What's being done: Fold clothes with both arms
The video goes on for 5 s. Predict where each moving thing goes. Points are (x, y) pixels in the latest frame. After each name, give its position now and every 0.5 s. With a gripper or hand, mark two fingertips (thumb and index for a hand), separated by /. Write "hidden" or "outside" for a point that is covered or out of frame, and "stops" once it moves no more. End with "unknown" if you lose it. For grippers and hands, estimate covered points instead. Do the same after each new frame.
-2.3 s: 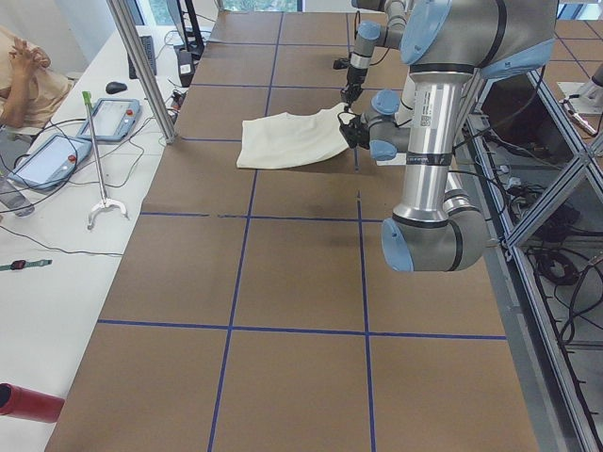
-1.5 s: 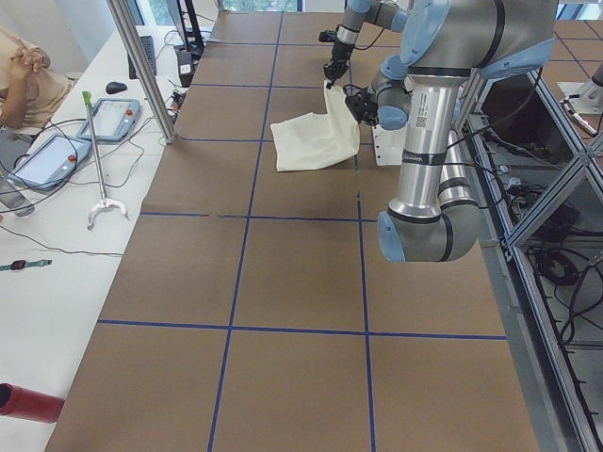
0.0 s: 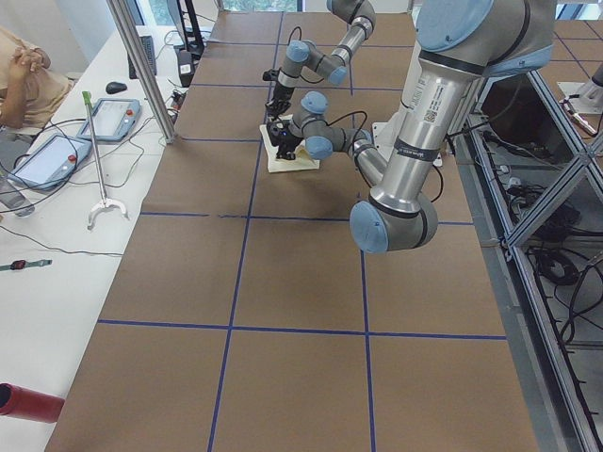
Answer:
robot's left gripper: (279, 158)/(279, 157) (284, 162)/(283, 154) (302, 161)/(301, 161) (312, 150)/(312, 150) (332, 149)/(332, 149) (340, 149)/(340, 149) (346, 146)/(346, 146) (330, 140)/(330, 139) (316, 142)/(316, 142) (314, 147)/(314, 147) (310, 159)/(310, 159)
robot's right gripper: (272, 124)/(273, 123) (270, 123)/(271, 123) (270, 123)/(271, 123) (271, 124)/(272, 123) (271, 124)/(272, 124) (271, 123)/(272, 123) (267, 120)/(269, 119) (255, 104)/(268, 100) (253, 103)/(266, 99) stops

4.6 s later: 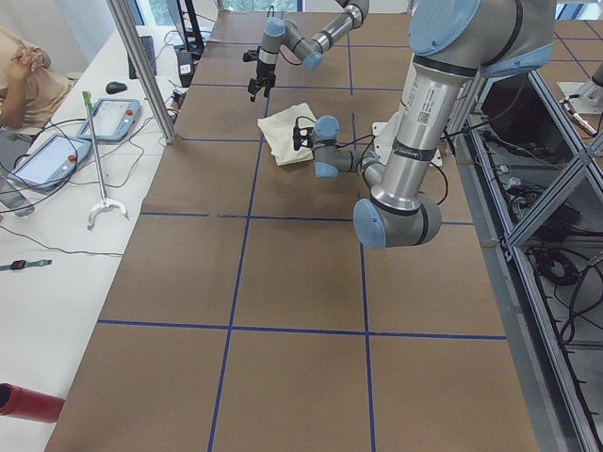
human hand on the left: (26, 58)/(38, 54) (26, 57)/(36, 51) (27, 58)/(38, 52) (28, 59)/(40, 54) (33, 64)/(45, 64) (36, 67)/(48, 72) (21, 54)/(30, 48) (18, 50)/(26, 42) (18, 50)/(26, 42) (20, 52)/(29, 45) (22, 54)/(31, 48)
human hand on the right: (29, 55)/(17, 56) (28, 53)/(17, 54) (29, 54)/(18, 55) (30, 54)/(19, 57) (34, 58)/(29, 63) (36, 61)/(38, 68) (25, 54)/(15, 55) (23, 52)/(9, 51) (23, 52)/(9, 51) (25, 52)/(14, 49) (26, 52)/(18, 47)
robot's left gripper: (313, 148)/(313, 148) (307, 162)/(307, 162) (285, 200)/(285, 200) (255, 253)/(255, 253) (229, 272)/(230, 271) (269, 291)/(274, 270) (288, 306)/(292, 271) (285, 318)/(289, 283) (273, 325)/(280, 291) (266, 326)/(275, 292) (266, 332)/(275, 298)
robot's right gripper: (253, 103)/(265, 98) (251, 97)/(263, 92) (250, 57)/(260, 53) (264, 14)/(269, 9) (281, 2)/outside (289, 7)/outside (290, 13)/(290, 4) stops

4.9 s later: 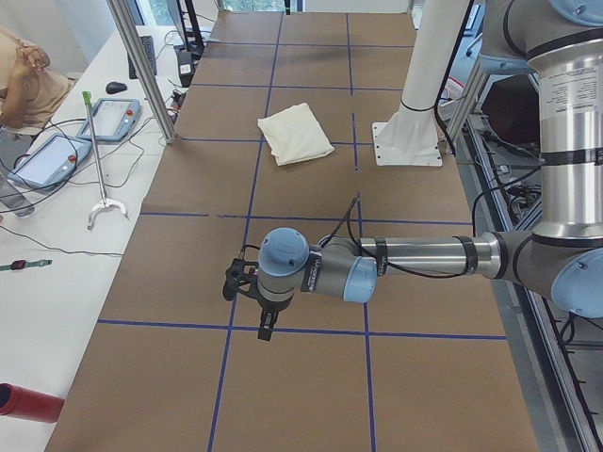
human hand on the left: (23, 55)/(31, 48) (22, 54)/(31, 47) (19, 52)/(28, 43) (18, 51)/(26, 41) (18, 51)/(26, 41) (15, 51)/(24, 41) (13, 51)/(22, 40) (17, 51)/(25, 42) (23, 55)/(34, 51) (31, 61)/(44, 63) (37, 66)/(52, 73)
human hand on the right: (26, 52)/(18, 47) (26, 52)/(17, 47) (24, 51)/(13, 45) (22, 51)/(10, 47) (22, 52)/(9, 50) (21, 51)/(7, 48) (20, 51)/(6, 43) (21, 51)/(9, 43) (26, 53)/(18, 49) (32, 57)/(31, 58) (36, 59)/(41, 65)

